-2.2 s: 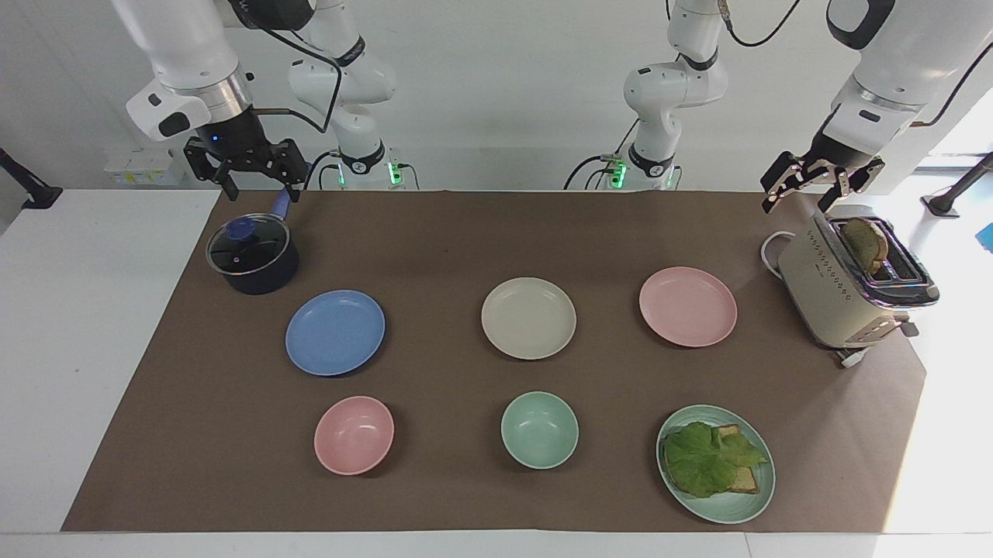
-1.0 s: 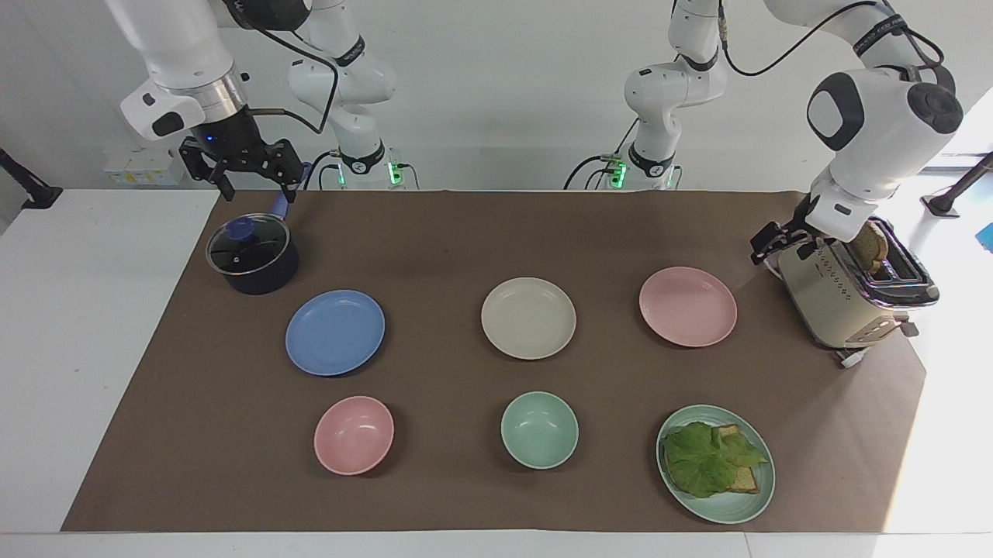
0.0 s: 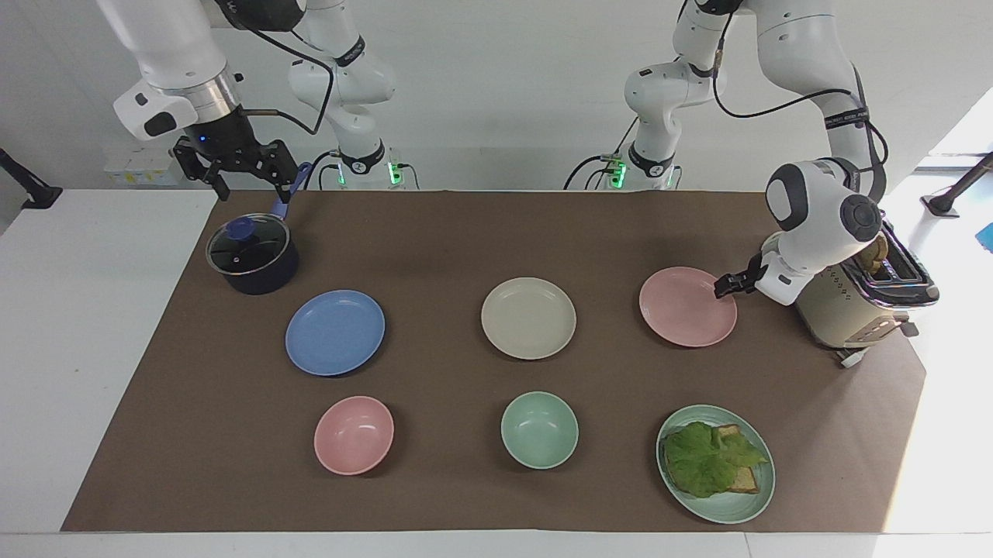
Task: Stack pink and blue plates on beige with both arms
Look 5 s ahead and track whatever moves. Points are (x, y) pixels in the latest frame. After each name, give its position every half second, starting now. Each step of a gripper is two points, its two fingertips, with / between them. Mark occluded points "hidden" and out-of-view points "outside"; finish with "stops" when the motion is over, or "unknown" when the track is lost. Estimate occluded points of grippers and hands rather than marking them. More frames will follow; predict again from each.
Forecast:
pink plate: (687, 307) (687, 307) (684, 299) (674, 274) (585, 281) (537, 306) (529, 316) stops
robot's left gripper: (719, 295)/(749, 289) (721, 291)/(734, 289) (725, 288)/(727, 288) (727, 263)/(728, 262) (627, 264)/(628, 264) (583, 291)/(587, 290) (586, 294)/(620, 287) (726, 279)/(772, 275) (768, 234)/(823, 233) stops
robot's right gripper: (227, 195)/(284, 198) (226, 195)/(283, 198) (225, 195)/(282, 198) (223, 195)/(279, 198) (222, 195)/(279, 198) (222, 195)/(279, 198) (219, 198)/(276, 202) (235, 251)/(287, 254) (242, 301)/(290, 303) (252, 316)/(298, 317) (267, 331)/(301, 330)

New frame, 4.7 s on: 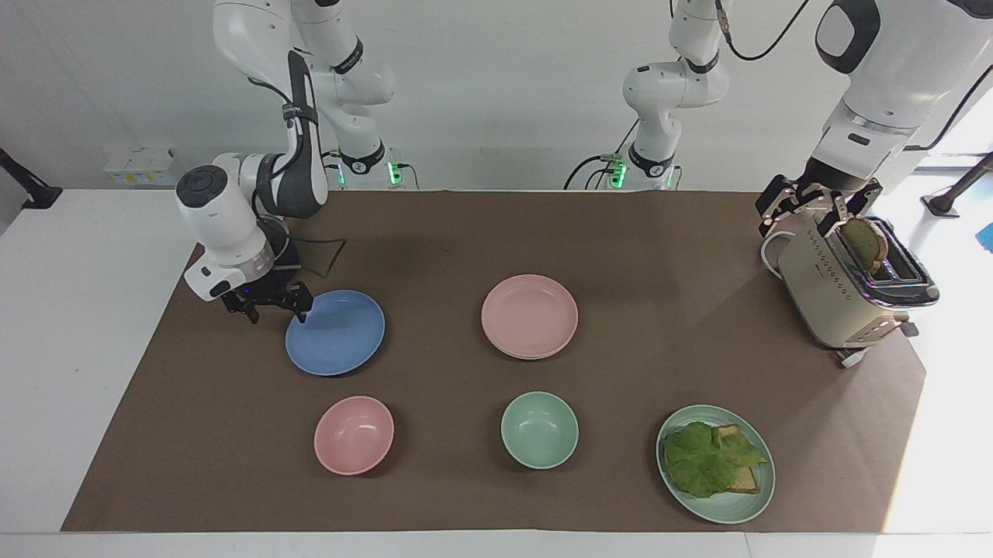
blue plate: (335, 332) (335, 332) (335, 332) (337, 331) (362, 303) (421, 285) (490, 293) (515, 307) (529, 311) stops
robot's right gripper: (257, 321)/(301, 320) (273, 336)/(299, 336) (285, 337)/(290, 337) (288, 337)/(290, 336) (309, 308)/(311, 308) (355, 281)/(357, 280) (435, 295)/(437, 295) (464, 312)/(466, 311) (485, 316)/(487, 315) (471, 320)/(497, 313) (436, 325)/(480, 315)

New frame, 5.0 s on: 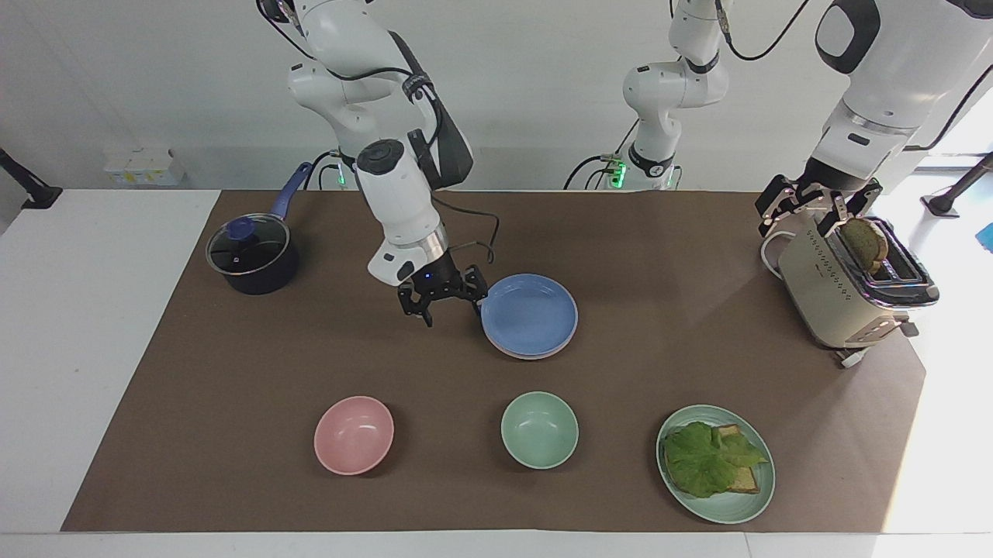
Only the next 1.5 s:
robot's right gripper: (431, 324)/(476, 314) (354, 298)/(402, 292) (258, 262)/(311, 265) (251, 229)/(306, 234)

